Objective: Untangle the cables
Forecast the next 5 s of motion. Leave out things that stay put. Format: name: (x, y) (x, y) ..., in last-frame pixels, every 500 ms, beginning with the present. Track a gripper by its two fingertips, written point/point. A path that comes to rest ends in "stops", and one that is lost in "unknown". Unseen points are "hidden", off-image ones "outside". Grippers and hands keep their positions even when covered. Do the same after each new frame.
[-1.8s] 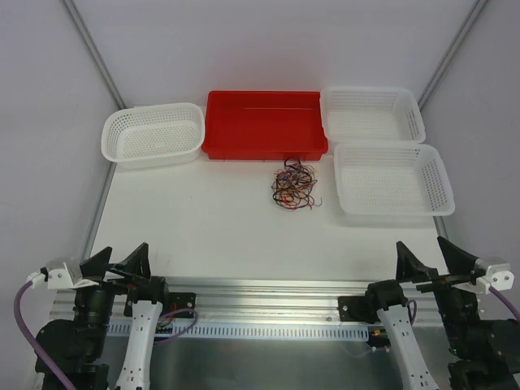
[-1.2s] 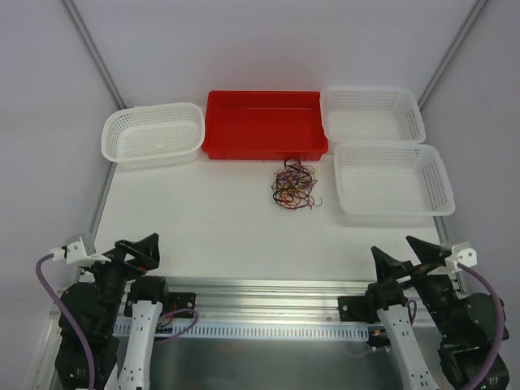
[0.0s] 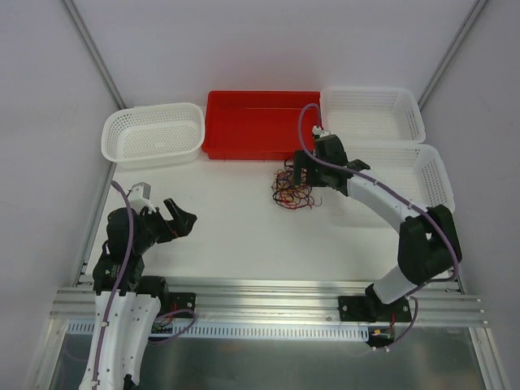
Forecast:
tangled cable bundle: (294, 186) (277, 202) (263, 214) (261, 208) (261, 206) (260, 206) (259, 206) (257, 206) (243, 209) (233, 211) (242, 211)
thin red cable: (294, 191) (278, 208) (264, 220) (262, 215) (262, 214) (262, 214) (261, 214) (260, 214) (276, 198) (300, 174) (340, 151)
thin red cable: (292, 186) (275, 202) (261, 213) (258, 207) (258, 206) (258, 206) (258, 206) (256, 206) (242, 207) (235, 210) (244, 211)
robot's left gripper: (170, 221)/(195, 215) (172, 222)/(196, 216) (182, 223)/(204, 218) (212, 233)/(234, 227) (235, 212)/(258, 205) (249, 209)/(249, 209) (249, 210)/(250, 209) (245, 209)/(246, 209) (216, 207)/(216, 206) (204, 214)/(205, 214) (191, 211)/(194, 210)
robot's right gripper: (293, 180)/(319, 180) (282, 190)/(285, 190) (258, 219)/(263, 214) (271, 219)/(285, 207) (276, 238)/(287, 230) (265, 234)/(273, 228) (263, 234)/(271, 229) (267, 229)/(267, 229) (302, 190)/(302, 190) (362, 135)/(362, 135) (403, 109)/(403, 109)

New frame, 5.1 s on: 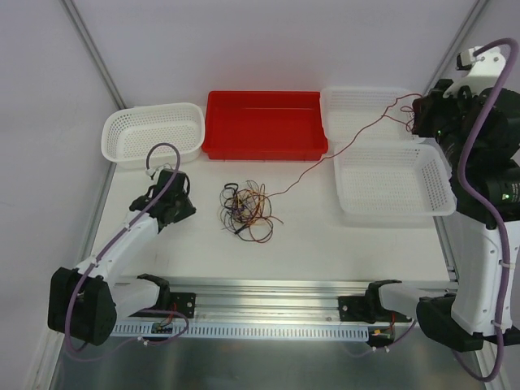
tangled cable bundle: (246, 210) (260, 213) (260, 214) (225, 218) (197, 226) (198, 228) stops
thin red cable: (352, 145) (335, 139) (341, 139) (331, 141) (327, 145) (275, 198) (280, 237) (279, 240) (279, 241) (284, 228) (289, 214)
thin red cable: (248, 210) (260, 211) (261, 214) (227, 217) (201, 226) stops
robot's left gripper: (186, 212)/(191, 210) (226, 197)/(251, 195) (262, 197)/(287, 201) (208, 213)/(231, 208) (180, 224)/(203, 215) (188, 217)/(212, 211) (191, 224)/(216, 219) (191, 227)/(217, 222) stops
robot's right gripper: (418, 101)/(418, 101) (389, 90)/(389, 90) (388, 97)/(388, 97) (404, 103)/(404, 103) (417, 97)/(417, 97) (328, 151)/(328, 151) (295, 211)/(312, 204) (269, 206)/(283, 194) (260, 214)/(269, 206) (277, 201)/(277, 201) (306, 147)/(306, 147)

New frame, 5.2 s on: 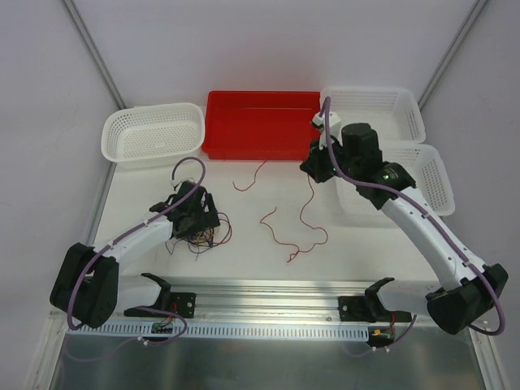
thin red cable: (290, 210) (291, 244) (292, 246) (293, 248) (310, 217) (354, 174) (391, 173) (377, 189) (381, 189) (384, 184) (384, 184)
robot's left gripper: (191, 230)/(216, 223) (187, 211)/(214, 203) (174, 207)/(203, 205) (166, 210)/(196, 209) (158, 209)/(189, 206) (157, 210)/(188, 207) (156, 210)/(188, 207) (157, 210)/(188, 207) (159, 211)/(190, 208) (168, 215)/(198, 212) (185, 229)/(209, 222)
robot's right gripper: (302, 166)/(302, 166) (284, 221)/(300, 214) (271, 235)/(291, 223) (274, 241)/(279, 237) (279, 215)/(279, 215) (353, 137)/(353, 137) (395, 144)/(395, 144) (387, 172)/(387, 172) (384, 160)/(405, 179) (348, 156)/(374, 166) (280, 219)/(302, 212)

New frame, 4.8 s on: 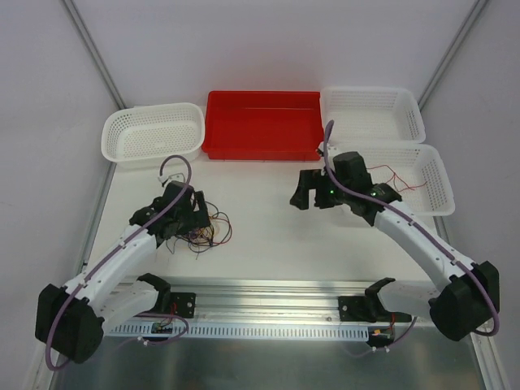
tangled cable bundle: (199, 226) (211, 225) (235, 220) (240, 219) (240, 219) (240, 220) (239, 220) (240, 220) (252, 218) (267, 218) (273, 218)
thin red cable: (201, 225) (212, 225) (234, 220) (237, 217) (236, 216) (236, 216) (233, 214) (222, 202) (206, 180) (198, 187) (206, 212)
robot's left gripper: (178, 226)/(206, 220) (224, 223)/(241, 218) (252, 207)/(276, 204) (208, 202)/(234, 195) (200, 189)/(221, 185) (213, 189)/(225, 188) (216, 195)/(217, 195) (205, 170)/(205, 170) (144, 121)/(145, 121) (89, 105)/(90, 104) (155, 182)/(157, 181)
robot's right gripper: (292, 201)/(315, 198) (283, 226)/(305, 217) (298, 219)/(321, 209) (290, 226)/(312, 214) (283, 229)/(305, 216) (273, 233)/(293, 219) (251, 229)/(272, 219) (248, 225)/(265, 221) (274, 219)/(284, 219) (294, 220)/(304, 220) (292, 223)/(312, 220)

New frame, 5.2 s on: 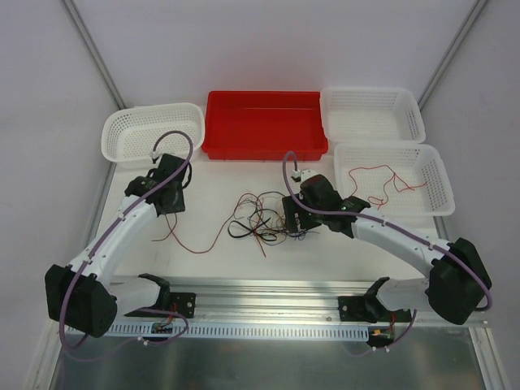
tangled cable bundle: (272, 218) (272, 218) (272, 218) (272, 219) (275, 219) (278, 216) (278, 217) (280, 217) stops
thin red cable: (214, 227) (210, 226) (210, 226) (210, 223) (200, 204) (165, 188) (121, 200) (160, 200) (207, 199) (211, 199) (218, 196)
robot's left gripper: (164, 208)/(174, 207) (193, 210)/(216, 213) (214, 219)/(226, 222) (220, 218)/(221, 218) (187, 187)/(188, 188) (125, 158)/(126, 158) (85, 154)/(86, 153) (151, 157)/(151, 157) (208, 168)/(208, 168) (216, 168)/(216, 168) (215, 171)/(215, 171)
robot's right gripper: (287, 224)/(307, 217) (282, 229)/(302, 218) (274, 229)/(294, 219) (268, 230)/(289, 224) (278, 219)/(297, 217) (282, 215)/(301, 215) (286, 215)/(305, 216) (284, 223)/(308, 219) (252, 218)/(272, 204) (227, 224)/(242, 210) (226, 207)/(227, 207)

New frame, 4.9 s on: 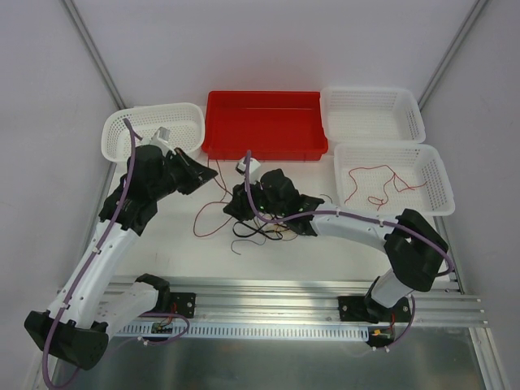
thin red cable: (213, 199) (248, 173) (303, 140) (375, 123) (398, 149) (387, 182) (381, 185) stops
robot's left gripper: (216, 172)/(216, 171) (201, 175)/(216, 167) (178, 165)/(206, 160) (170, 177)/(199, 175) (167, 182)/(197, 179) (166, 182)/(196, 180) (166, 183)/(196, 180) (167, 184)/(197, 182) (168, 185)/(197, 183) stops
robot's right gripper: (224, 209)/(228, 205) (240, 187)/(240, 187) (317, 116)/(317, 116) (401, 82)/(401, 82) (413, 116)/(413, 116) (424, 176)/(424, 176) (398, 192)/(398, 192) (384, 184)/(401, 201) (407, 175)/(430, 193) (407, 185)/(430, 201) (399, 191)/(420, 205)

